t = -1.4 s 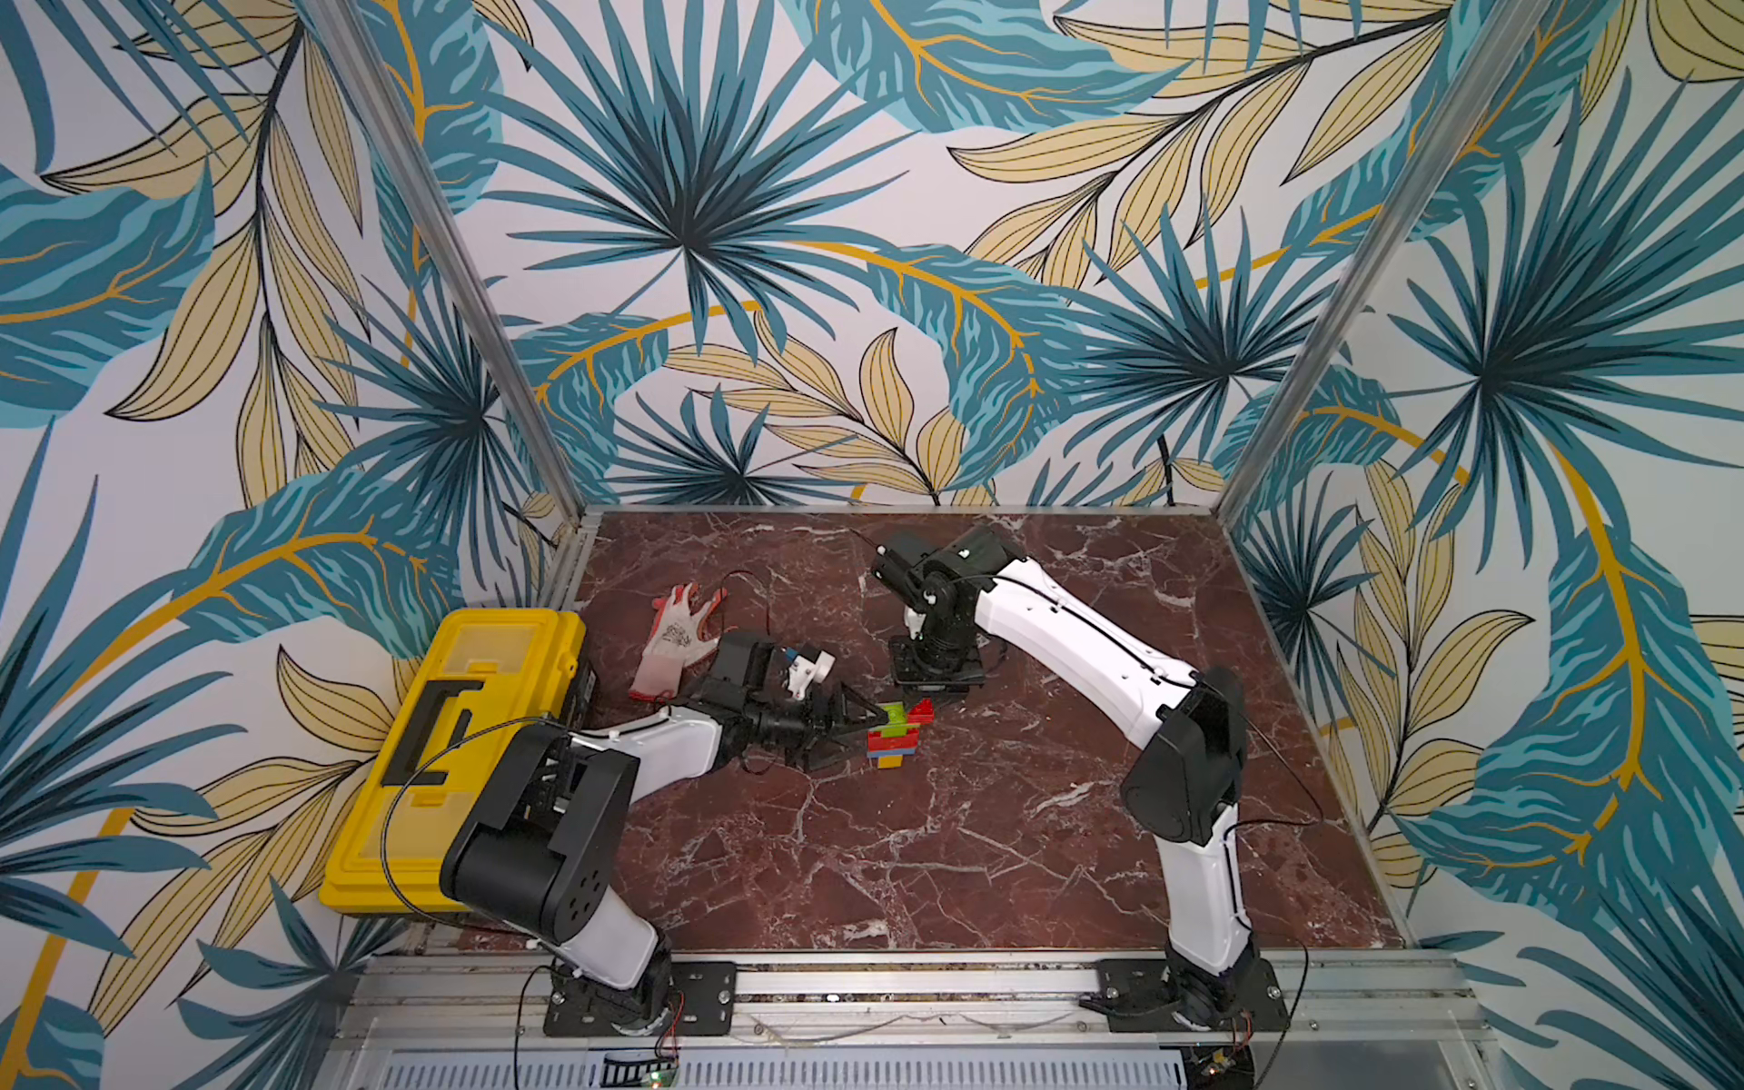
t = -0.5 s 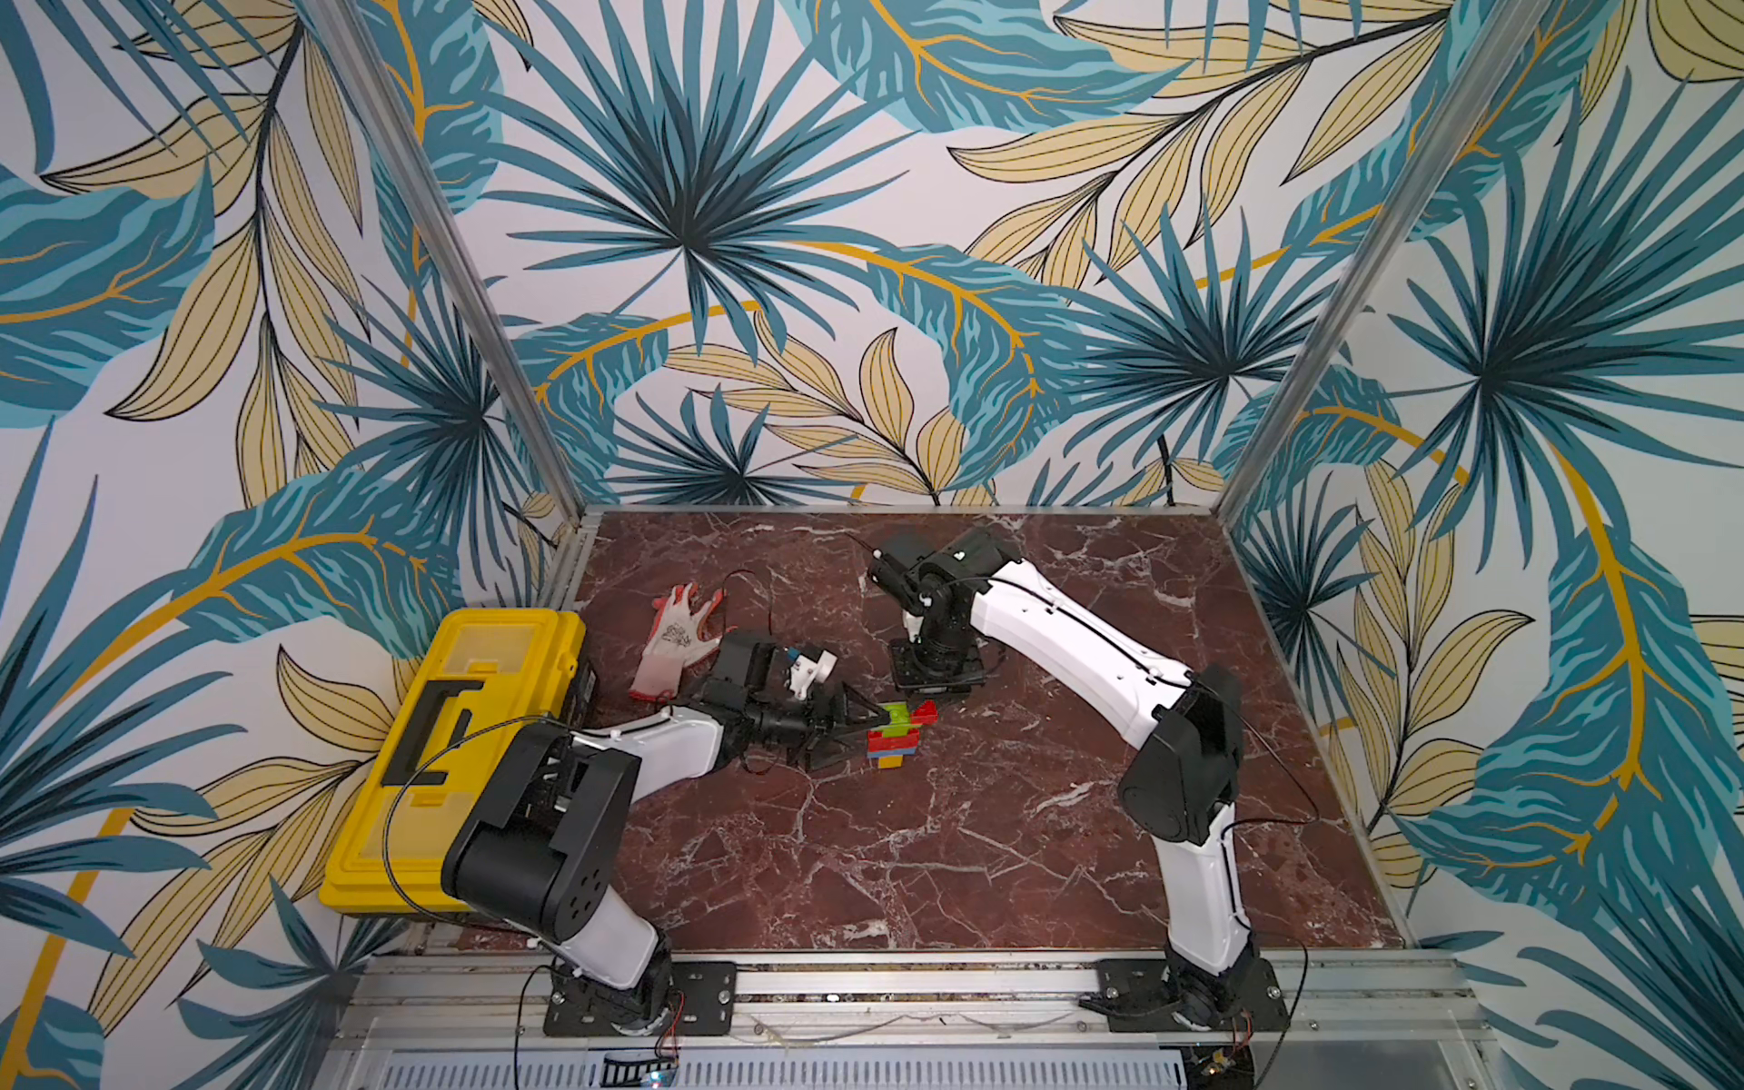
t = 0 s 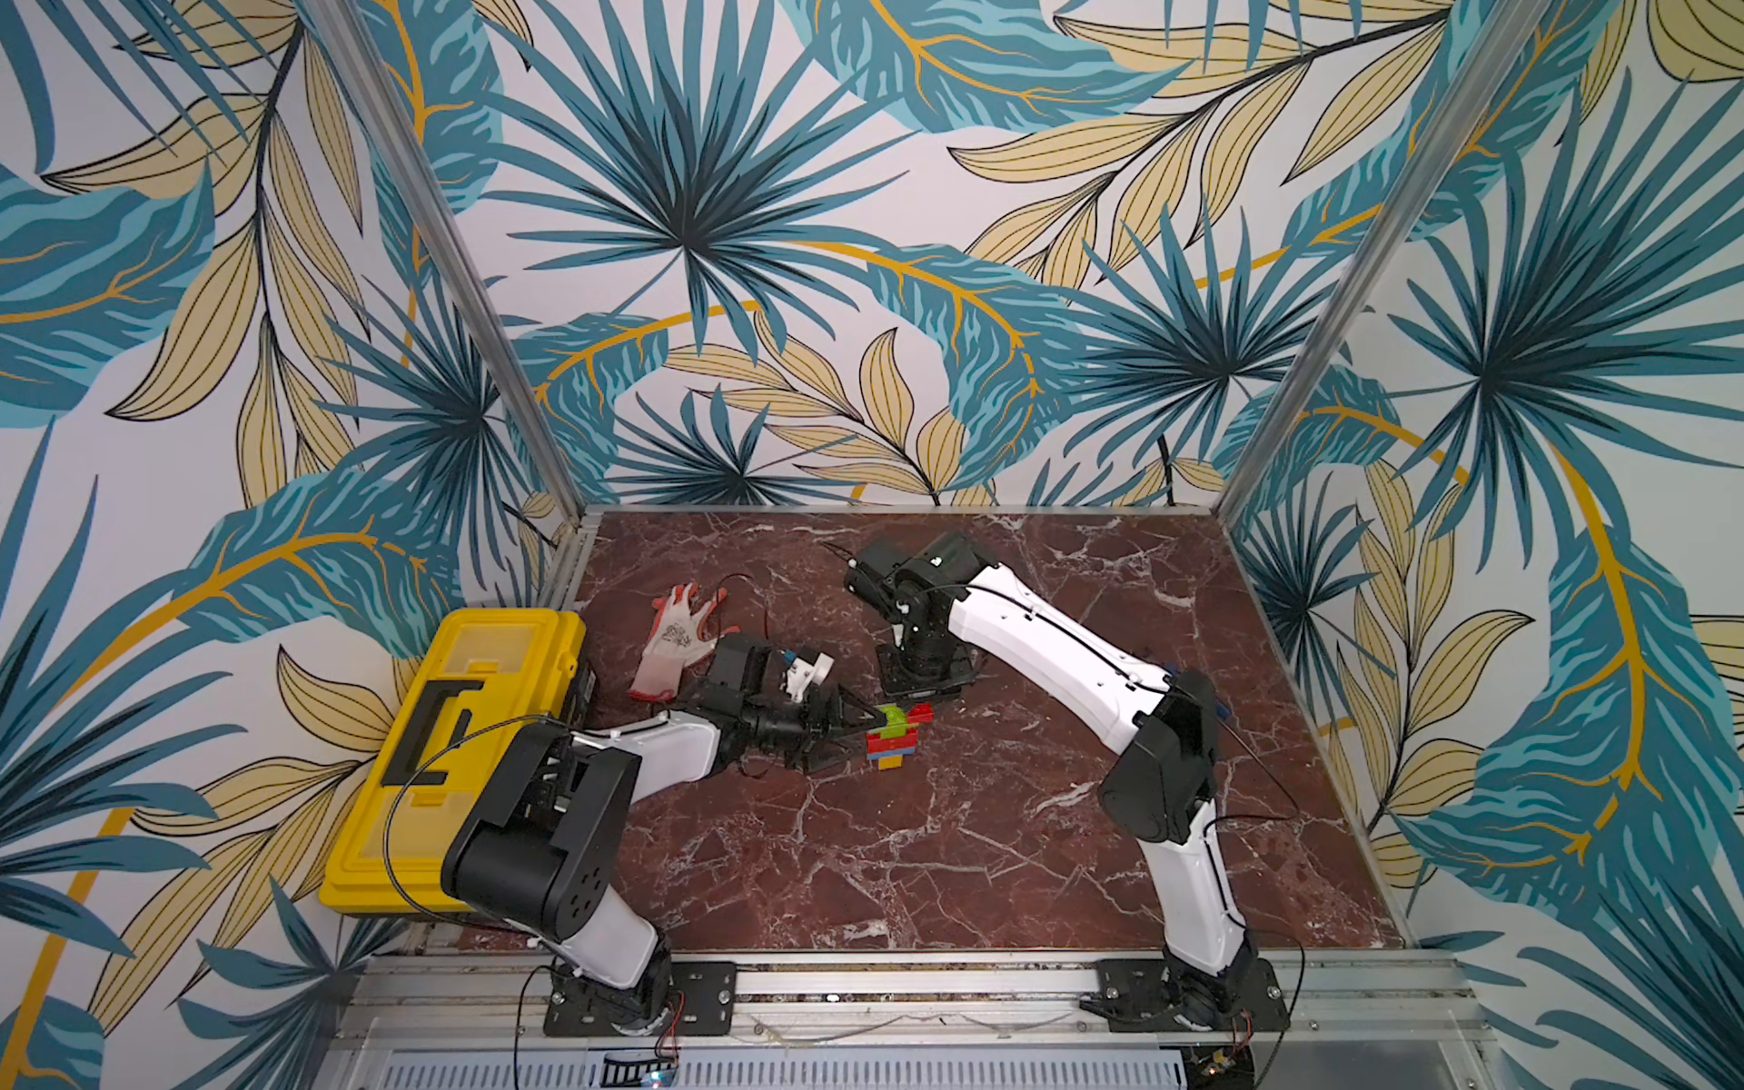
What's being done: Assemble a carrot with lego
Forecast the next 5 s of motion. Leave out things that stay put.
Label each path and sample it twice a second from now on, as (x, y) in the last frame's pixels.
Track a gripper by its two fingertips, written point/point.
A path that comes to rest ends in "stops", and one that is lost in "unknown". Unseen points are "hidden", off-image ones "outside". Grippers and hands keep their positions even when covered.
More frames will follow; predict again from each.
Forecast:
left gripper: (886, 717)/(877, 728) (884, 717)/(876, 728) (883, 717)/(875, 728) (883, 717)/(875, 728) (883, 717)/(875, 728) (858, 692)/(826, 714) (779, 665)/(738, 689) (771, 659)/(708, 708) (769, 667)/(711, 708) (765, 673)/(722, 705) (769, 681)/(741, 696)
right gripper: (902, 700)/(932, 706) (900, 696)/(942, 701) (897, 691)/(952, 697) (911, 675)/(997, 678) (956, 659)/(1057, 665) (940, 673)/(1033, 681) (954, 679)/(1027, 692) (970, 676)/(1033, 700) (980, 676)/(1040, 703) (980, 676)/(1040, 703) (970, 679)/(1027, 705)

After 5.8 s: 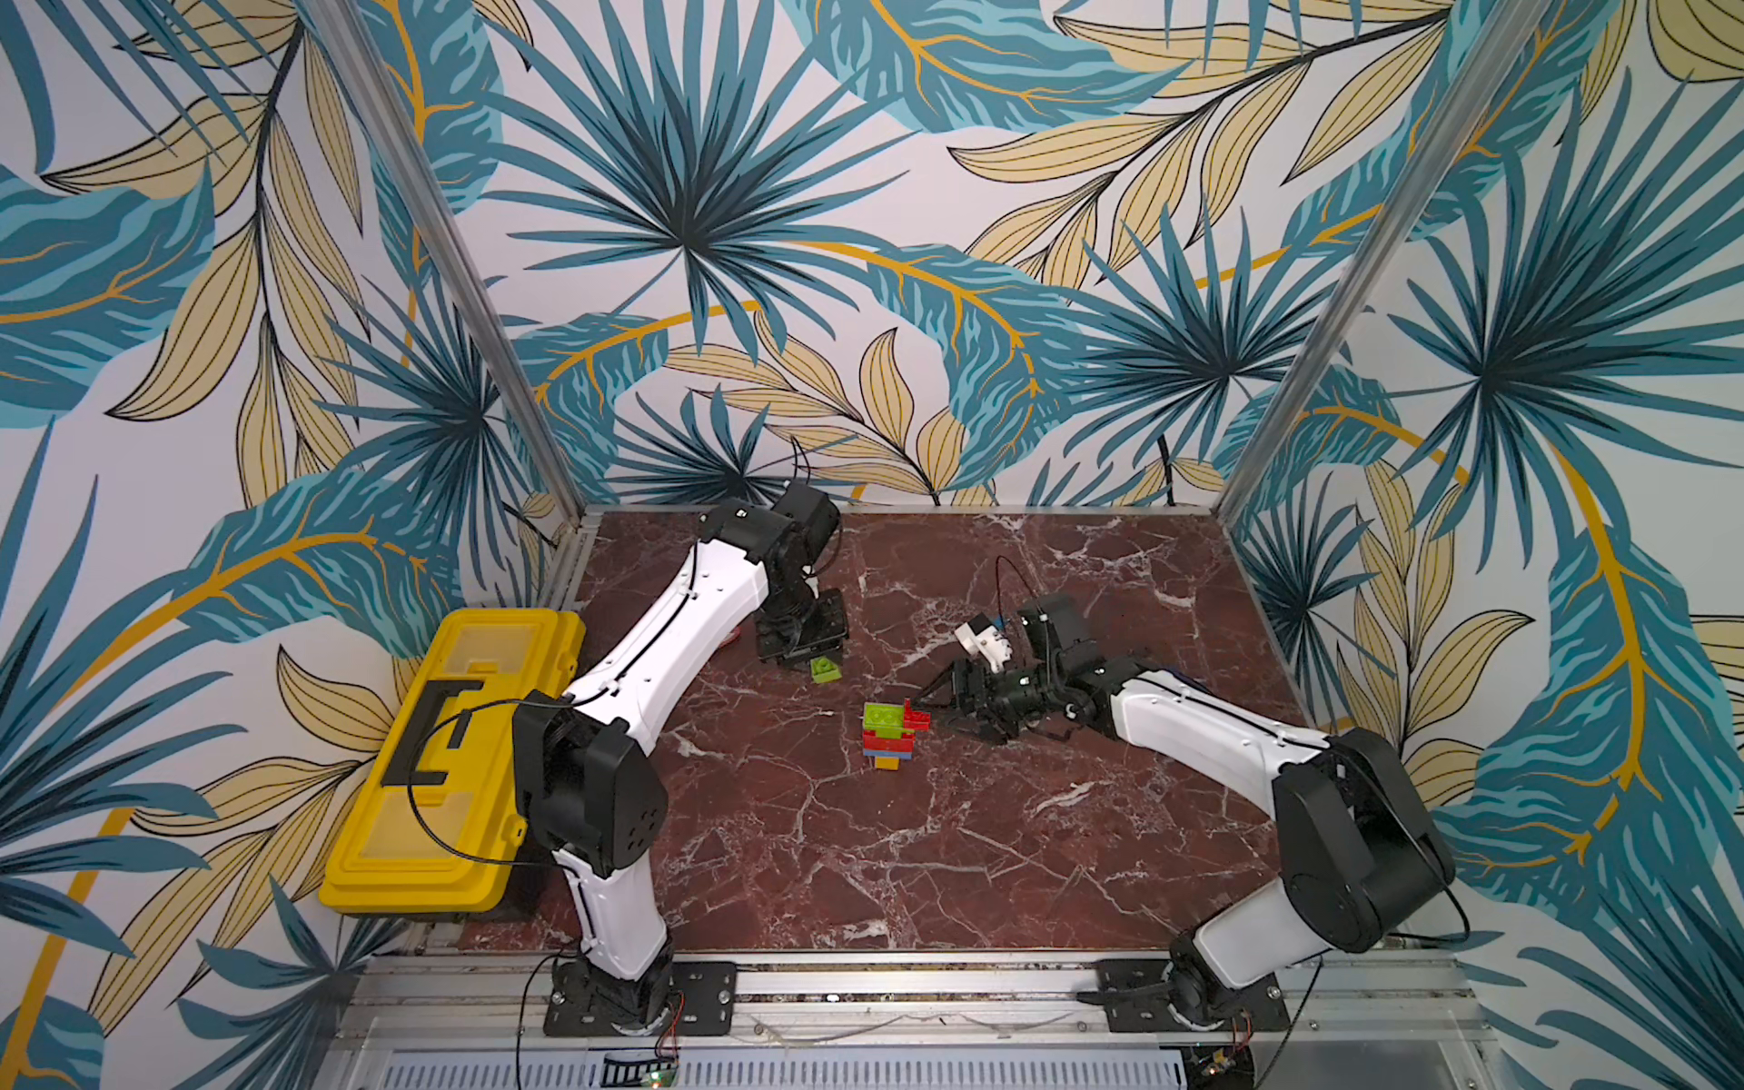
lime green lego brick: (826, 670) (855, 698) (861, 708) stops
left gripper: (839, 659)/(809, 665) (868, 687)/(838, 690) (876, 698)/(844, 700) (876, 699)/(844, 702) (879, 701)/(845, 704) stops

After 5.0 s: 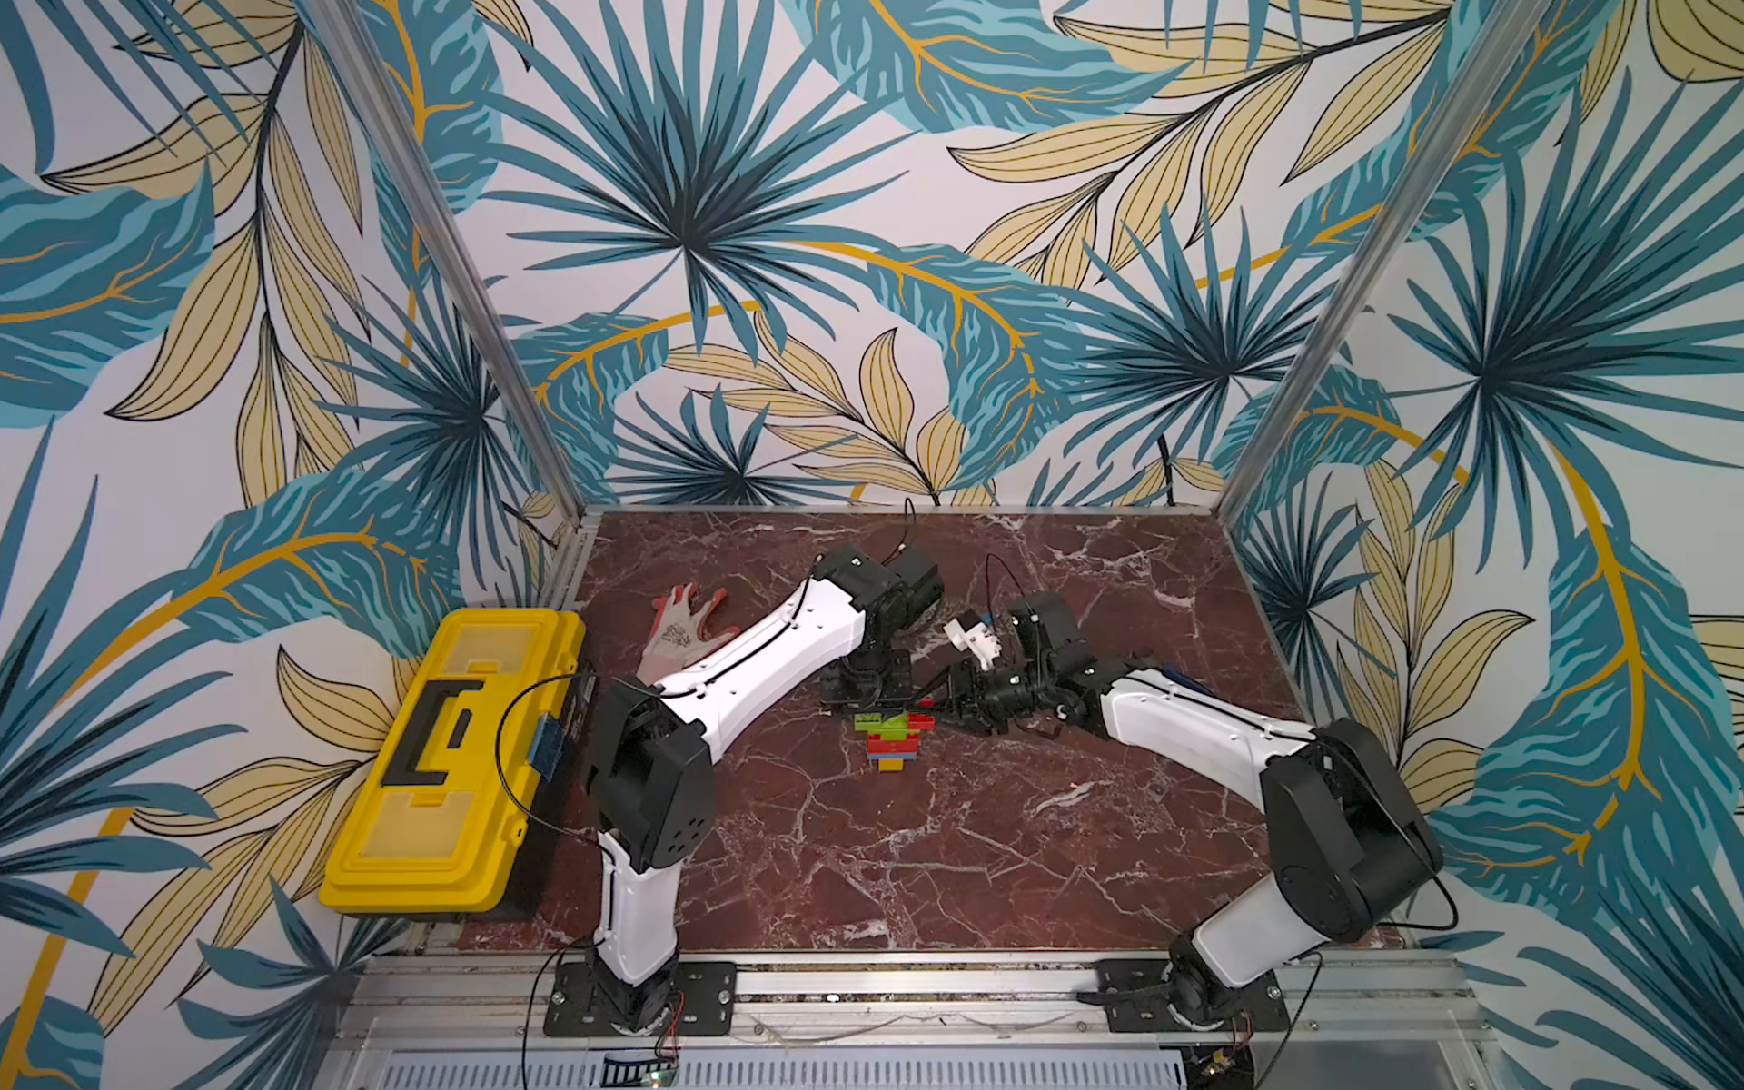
multicolored lego stack: (891, 736) (897, 736) (894, 736) (892, 736) (891, 736) (891, 736) (891, 736) (891, 736) (889, 731) (911, 694) (924, 729)
lime green lego brick: (867, 719) (872, 717) (870, 717) (868, 717) (867, 714) (867, 714) (867, 714) (867, 714) (859, 711) (883, 661) (889, 687)
left gripper: (886, 711)/(850, 711) (891, 711)/(856, 711) (895, 707)/(840, 708) (899, 703)/(824, 705) (902, 693)/(796, 694) (787, 657)/(785, 700) (754, 649)/(762, 695) (755, 646)/(760, 690) (755, 643)/(760, 687) (758, 657)/(774, 692) (763, 666)/(787, 696)
right gripper: (910, 703)/(929, 717) (913, 703)/(935, 719) (917, 696)/(944, 712) (921, 688)/(954, 705) (945, 712)/(980, 740) (887, 826)/(974, 787) (863, 793)/(957, 772) (864, 767)/(946, 753) (869, 753)/(918, 744) (894, 707)/(936, 699) (904, 726)/(951, 714)

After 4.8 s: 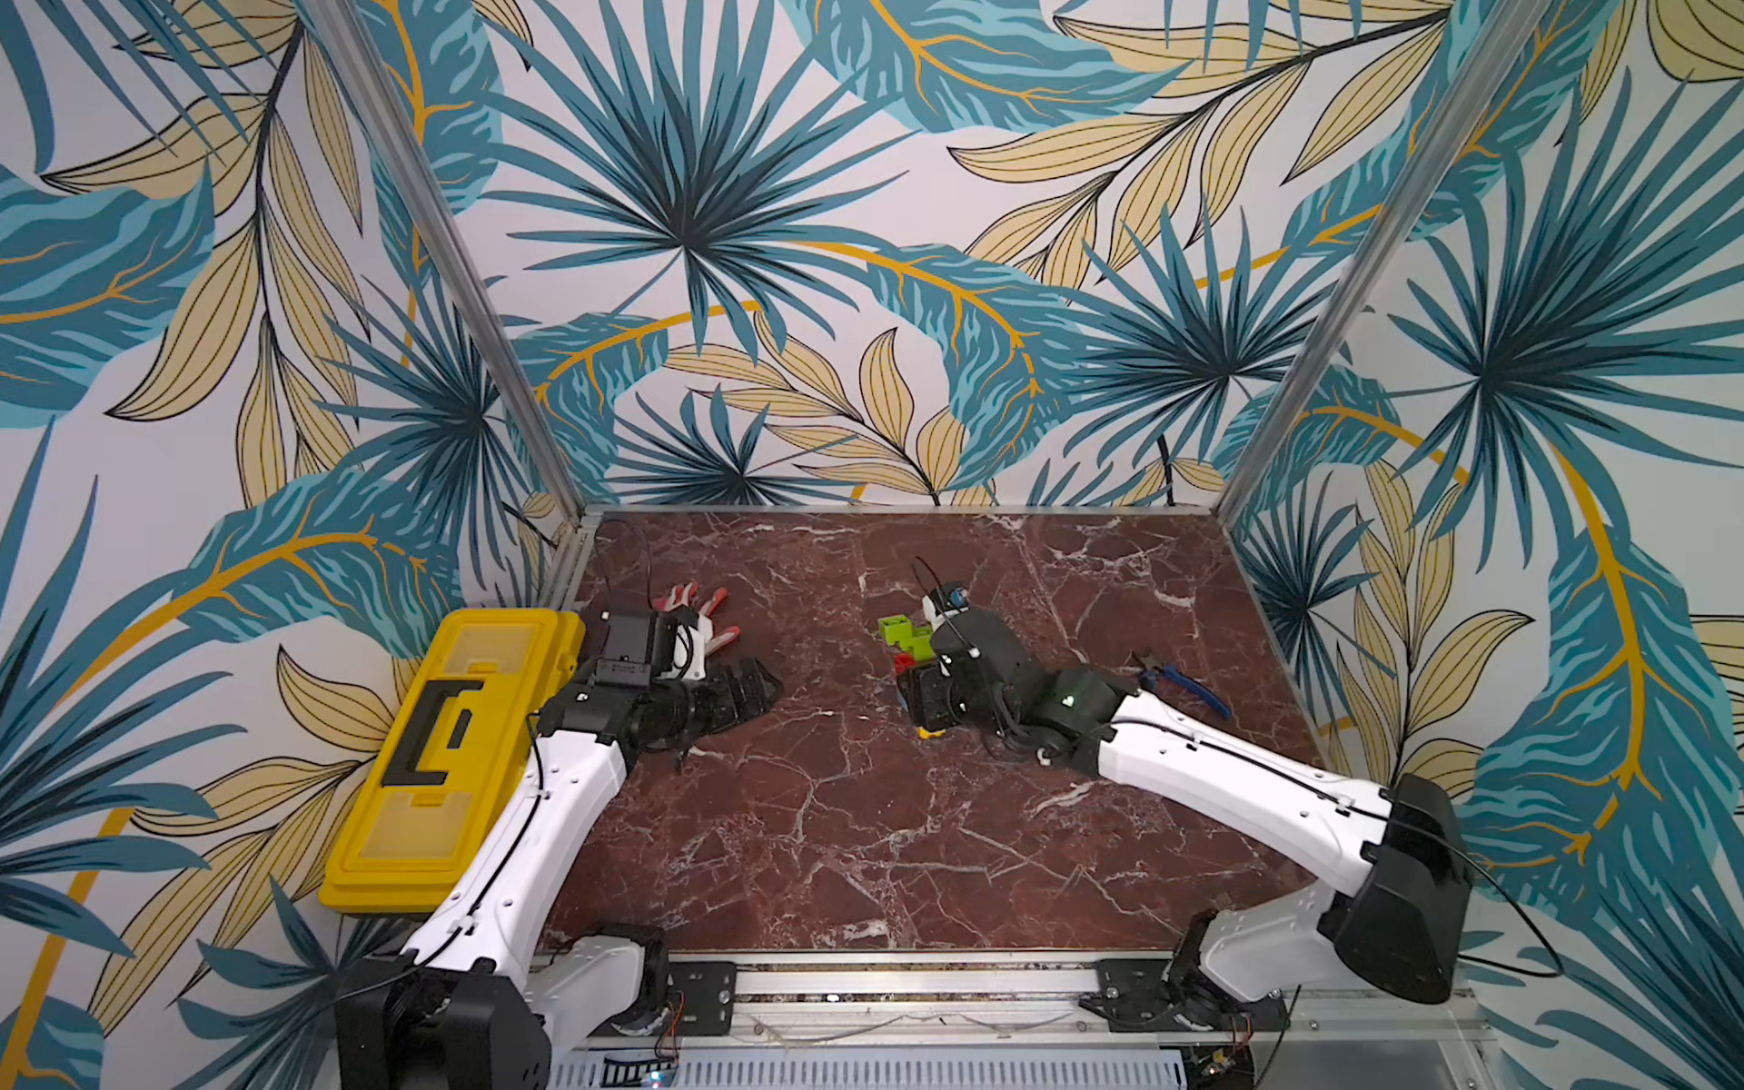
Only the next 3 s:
multicolored lego stack: (924, 673) (924, 793) stops
lime green lego brick: (897, 632) (880, 749) stops
left gripper: (760, 665)/(782, 695) (766, 668)/(793, 698) (766, 662)/(793, 692) (741, 640)/(764, 677) (691, 613)/(724, 651) (628, 680)/(717, 677) (622, 671)/(717, 666)
right gripper: (907, 681)/(948, 673) (899, 777)/(954, 760) (894, 782)/(951, 766) (954, 737)/(1036, 719) (1064, 662)/(1140, 656) (1096, 688)/(1188, 692) (1111, 661)/(1201, 672)

